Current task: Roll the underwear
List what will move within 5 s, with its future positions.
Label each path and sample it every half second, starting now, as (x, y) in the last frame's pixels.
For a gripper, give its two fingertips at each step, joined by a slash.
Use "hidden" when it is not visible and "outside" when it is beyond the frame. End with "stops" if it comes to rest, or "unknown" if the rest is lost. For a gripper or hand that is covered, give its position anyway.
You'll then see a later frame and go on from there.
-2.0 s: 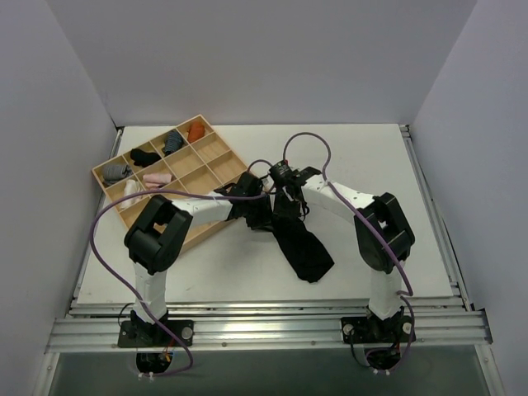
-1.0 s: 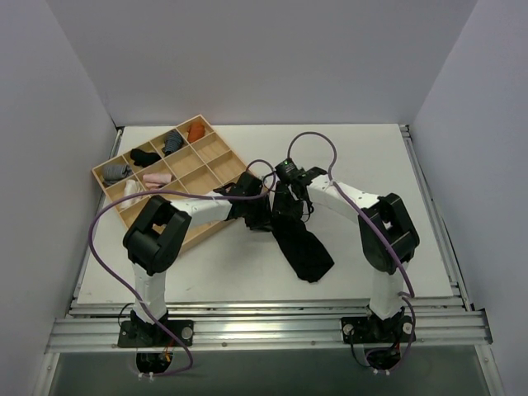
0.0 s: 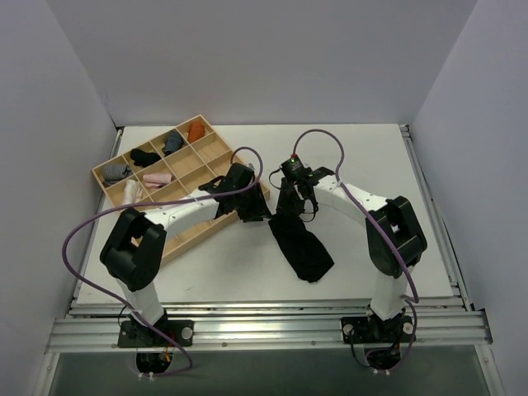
robot's right gripper: (278, 213)/(284, 214) (279, 213)/(286, 215) (282, 213)/(289, 214) (282, 218)/(288, 218) (279, 221)/(286, 221) (279, 226)/(284, 226) (280, 225)/(282, 226) (276, 220)/(278, 220) (275, 227)/(277, 227) stops

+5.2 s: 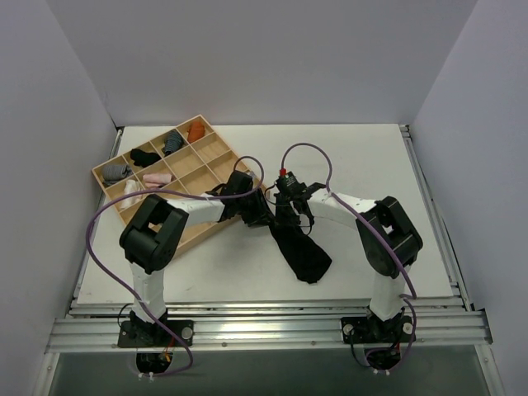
robot's left gripper: (269, 223)/(276, 219) (274, 224)/(277, 223) (279, 228)/(281, 227) stops
robot's right gripper: (275, 227)/(277, 227) (275, 228)/(279, 228) (281, 220)/(289, 221) (294, 254)/(301, 254) (298, 268)/(304, 269) (301, 267)/(308, 267) (304, 269)/(311, 269) (306, 271)/(309, 271) (297, 275)/(300, 274) (288, 285)/(291, 284) (287, 290)/(293, 289)

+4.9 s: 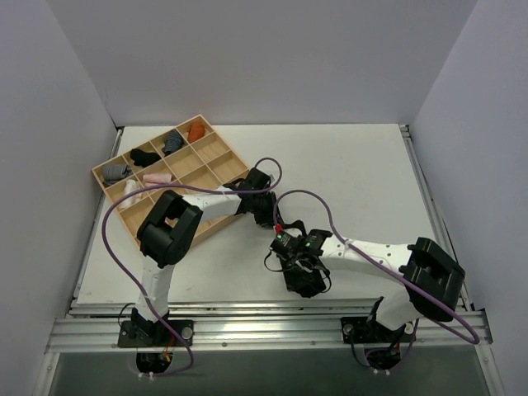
robot's left gripper: (282, 228)/(284, 227) (282, 228)/(284, 227) (282, 228)/(284, 227) (280, 228)/(283, 227) (270, 227)/(277, 225) (284, 216)/(289, 214) (292, 240)/(295, 239) (288, 237)/(292, 236) (281, 236)/(285, 235) (270, 229)/(274, 228) (263, 234)/(267, 233)
robot's right gripper: (288, 289)/(293, 288) (287, 266)/(296, 267) (316, 287)/(326, 289) (319, 288)/(328, 291) (306, 263)/(315, 266) (298, 264)/(306, 267) (299, 274)/(307, 277) (294, 282)/(301, 284) (296, 281)/(303, 284) (321, 261)/(330, 264) (305, 236)/(309, 237)

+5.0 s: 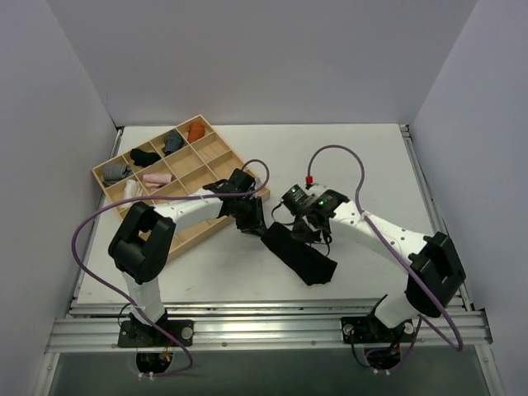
black underwear: (299, 255) (298, 255) (295, 256) (309, 241) (311, 233) stops
robot's left gripper: (262, 234)/(267, 233) (241, 220)/(246, 218) (243, 215)/(248, 213) (250, 211)/(257, 209) (255, 224)/(262, 223) (270, 232)/(277, 232) (279, 229)/(285, 228) (305, 252)/(305, 252) stops
robot's right gripper: (299, 239)/(302, 240) (275, 288)/(278, 289) (296, 285)/(298, 286) (339, 250)/(341, 252) (331, 220)/(341, 225) (309, 253)/(315, 256) (310, 260)/(314, 262) (311, 261)/(315, 263) (314, 264)/(317, 266) (317, 248)/(319, 250) (318, 252)/(320, 254)

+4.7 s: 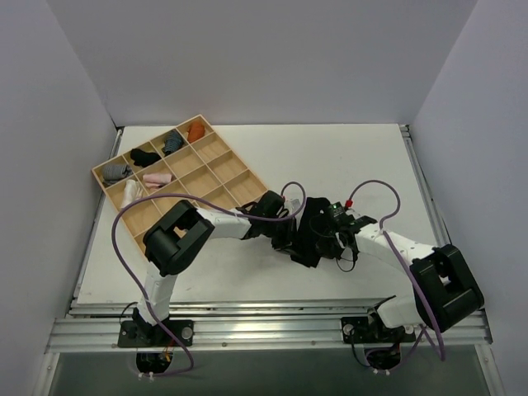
robot's left gripper: (303, 256)/(303, 256) (300, 253)/(301, 253) (301, 244)/(302, 243) (301, 253)/(302, 252) (300, 254)/(303, 253) (291, 242)/(299, 241) (278, 253)/(287, 251) (282, 255)/(290, 252) (280, 253)/(287, 249) (286, 252)/(295, 246) (291, 256)/(299, 250)
robot's right gripper: (317, 253)/(319, 255) (321, 247)/(324, 249) (333, 213)/(335, 215) (327, 212)/(329, 214) (322, 204)/(328, 207) (304, 228)/(320, 239) (298, 254)/(313, 266) (301, 255)/(314, 266) (303, 257)/(309, 261) stops

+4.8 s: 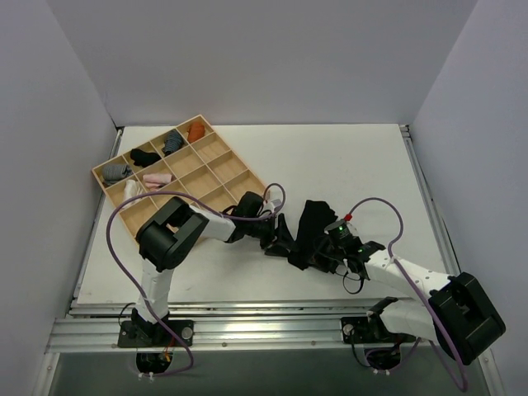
black underwear: (313, 235) (313, 235) (311, 236) (305, 236) (297, 236) (295, 236) (294, 237) (292, 238) (290, 241) (288, 243) (289, 248)
robot's left gripper: (291, 255)/(299, 250) (292, 257)/(298, 252) (294, 257)/(294, 257) (284, 256)/(284, 256) (278, 254)/(278, 254) (277, 252)/(277, 252) (275, 251)/(275, 251) (275, 252)/(275, 252) (271, 255)/(277, 249) (264, 256)/(274, 249) (269, 251)/(278, 241)
robot's right gripper: (306, 260)/(309, 263) (305, 260)/(308, 262) (307, 262)/(315, 268) (285, 250)/(302, 251) (268, 258)/(286, 250) (273, 261)/(287, 252) (279, 264)/(287, 258) (279, 267)/(283, 264) (276, 263)/(280, 261) (272, 264)/(276, 262) (277, 267)/(281, 266)

